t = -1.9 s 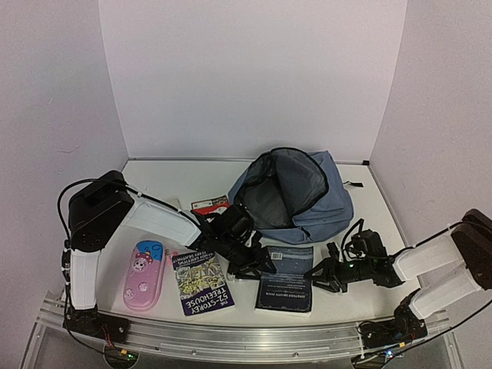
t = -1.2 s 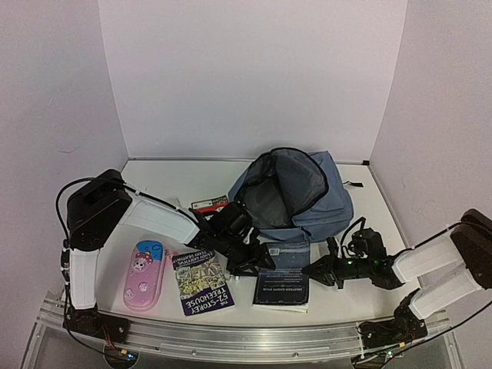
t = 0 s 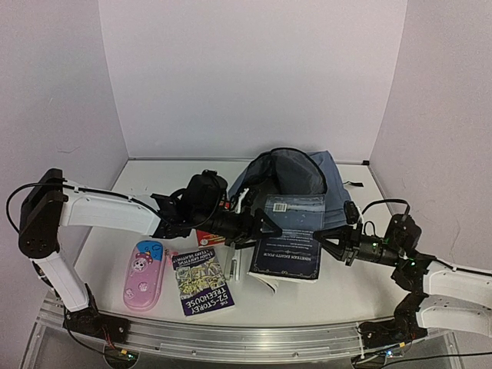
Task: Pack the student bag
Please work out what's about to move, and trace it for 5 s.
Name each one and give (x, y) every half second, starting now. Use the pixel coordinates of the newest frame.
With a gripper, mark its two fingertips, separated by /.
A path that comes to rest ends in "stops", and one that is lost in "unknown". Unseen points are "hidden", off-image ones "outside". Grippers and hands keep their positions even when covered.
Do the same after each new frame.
dark blue Nineteen Eighty-Four book: (288, 238) (267, 245) (256, 260) (254, 268) (254, 242) (255, 209) (258, 194) (258, 190) (242, 199) (227, 201) (222, 204)
robot's left gripper: (267, 241)/(281, 233) (262, 239)/(265, 238) (242, 255)/(244, 255) (240, 260)/(241, 260) (237, 212)/(244, 215) (217, 183)/(230, 182) (224, 190)/(229, 189) (230, 191)/(231, 191) (220, 198)/(222, 197) (207, 202)/(209, 200) (205, 202)/(207, 199)
robot's right gripper: (315, 235)/(314, 237) (311, 219)/(313, 234) (293, 205)/(302, 207) (276, 241)/(276, 240) (283, 219)/(283, 219) (290, 190)/(289, 191) (296, 179)/(296, 180) (297, 176)/(297, 178) (297, 154)/(311, 169) (319, 185)/(338, 198) (319, 189)/(322, 190)

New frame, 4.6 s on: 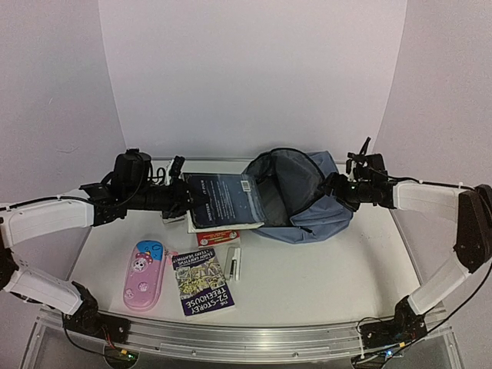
dark blue Nineteen Eighty-Four book: (223, 201) (222, 204) (248, 187) (261, 189) (281, 194) (288, 187) (289, 192) (286, 202) (283, 209) (287, 210) (291, 210)
blue backpack: (294, 197) (294, 196) (304, 196) (310, 197) (310, 197) (304, 200) (299, 202) (296, 204) stops
robot's left gripper: (206, 201)/(208, 199) (206, 204)/(209, 201) (231, 186)/(233, 184) (247, 186)/(249, 183) (271, 187)/(273, 184) (275, 188)/(277, 184) (277, 188)/(279, 185) (276, 204)/(282, 194) (256, 214)/(276, 200) (252, 214)/(275, 201) (270, 212)/(292, 200)
robot's right gripper: (319, 187)/(337, 199) (320, 188)/(320, 189) (327, 166)/(327, 167) (329, 156)/(329, 157) (329, 155)/(329, 156) (313, 157)/(313, 158) (299, 162)/(300, 162) (299, 164)/(299, 164) (300, 167)/(300, 167) stops

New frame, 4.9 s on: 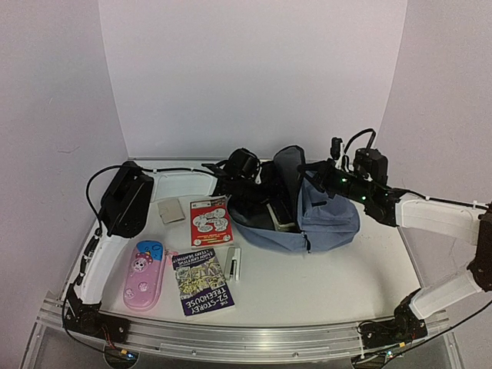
purple 52-Storey Treehouse book: (202, 281) (202, 281) (202, 281) (202, 281) (202, 281) (202, 281) (202, 281) (198, 280) (200, 274) (201, 272) (202, 269)
robot's left gripper: (269, 211)/(290, 198) (262, 207)/(285, 197) (231, 181)/(256, 170) (183, 206)/(208, 192) (162, 256)/(188, 240) (165, 281)/(191, 266) (175, 282)/(190, 273) (178, 277)/(185, 272) (178, 269)/(183, 265) (178, 263)/(181, 259) (180, 262)/(183, 259)
robot's right gripper: (300, 169)/(301, 169) (323, 173)/(323, 173) (342, 183)/(350, 188) (335, 170)/(348, 179) (279, 234)/(292, 242) (233, 280)/(250, 283) (219, 289)/(234, 293) (210, 288)/(223, 295) (212, 287)/(223, 295) (212, 280)/(224, 289) (211, 280)/(225, 289)

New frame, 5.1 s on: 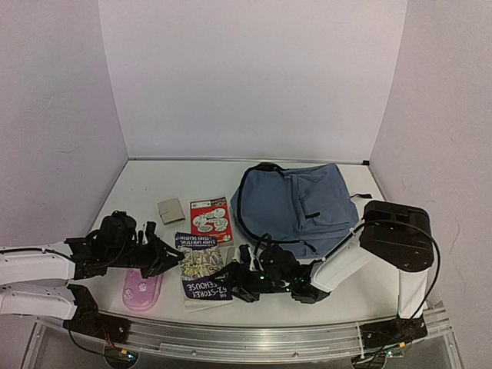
purple 52-Storey Treehouse book: (202, 269) (207, 264) (214, 250) (239, 217) (233, 245) (225, 242) (213, 229) (198, 219) (183, 210) (175, 208) (175, 209)
robot's left gripper: (180, 259)/(183, 256) (182, 255)/(184, 251) (173, 251)/(190, 231) (184, 213)/(203, 206) (199, 222)/(211, 219) (212, 230)/(214, 228) (205, 225)/(207, 224) (159, 192)/(162, 188) (156, 200)/(158, 196) (155, 205)/(158, 201) (154, 206)/(157, 202)
robot's right gripper: (211, 278)/(224, 288) (209, 275)/(215, 280) (221, 260)/(224, 262) (250, 226)/(254, 226) (251, 252)/(252, 251) (251, 257)/(252, 256) (249, 242)/(258, 238) (249, 192)/(273, 191) (230, 210)/(249, 208) (242, 210)/(248, 210) (247, 212)/(247, 212)

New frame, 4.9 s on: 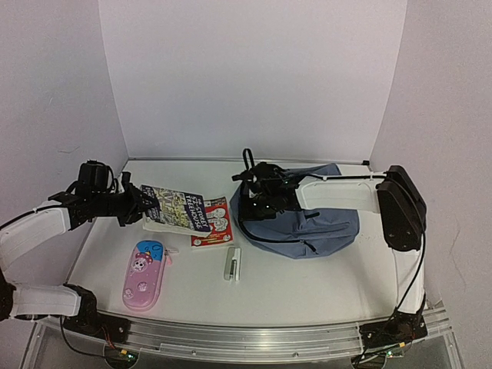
purple 52-Storey Treehouse book: (175, 210) (177, 205) (222, 198) (254, 194) (269, 200) (278, 207) (280, 208) (287, 209) stops
robot's left gripper: (155, 206)/(157, 203) (156, 203)/(159, 199) (201, 192)/(204, 189) (236, 191)/(239, 187) (261, 198)/(264, 195) (245, 211)/(265, 202) (254, 211)/(273, 203) (260, 214)/(282, 207) (267, 209)/(288, 202) (267, 212)/(288, 207) (258, 211)/(281, 206)
robot's right gripper: (246, 212)/(246, 212) (267, 189)/(267, 189) (297, 164)/(297, 164) (296, 164)/(296, 164) (295, 165)/(295, 165) (295, 164)/(295, 164) (296, 165)/(296, 165) (299, 166)/(299, 166) (301, 165)/(301, 165) (310, 167)/(310, 167) (314, 168)/(314, 168)

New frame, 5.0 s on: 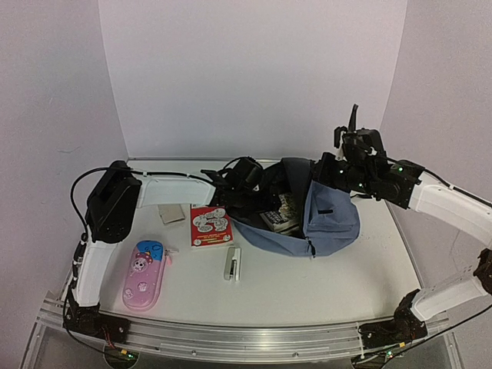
purple 52-Storey Treehouse book: (287, 210) (291, 209) (297, 209) stops
robot's left gripper: (257, 210)/(280, 205) (263, 216)/(286, 212) (275, 216)/(297, 211) (255, 200)/(279, 196) (202, 202)/(225, 192) (181, 208)/(205, 196) (177, 219)/(200, 206) (179, 228)/(201, 213) (183, 235)/(204, 222) (188, 239)/(203, 228) (187, 240)/(198, 231)
robot's right gripper: (314, 169)/(314, 169) (315, 167)/(315, 167) (316, 168)/(316, 168) (339, 177)/(339, 177) (346, 196)/(354, 201) (344, 162)/(360, 176) (256, 188)/(274, 196) (216, 230)/(232, 232) (220, 233)/(234, 235) (217, 238)/(231, 240) (217, 234)/(226, 237)

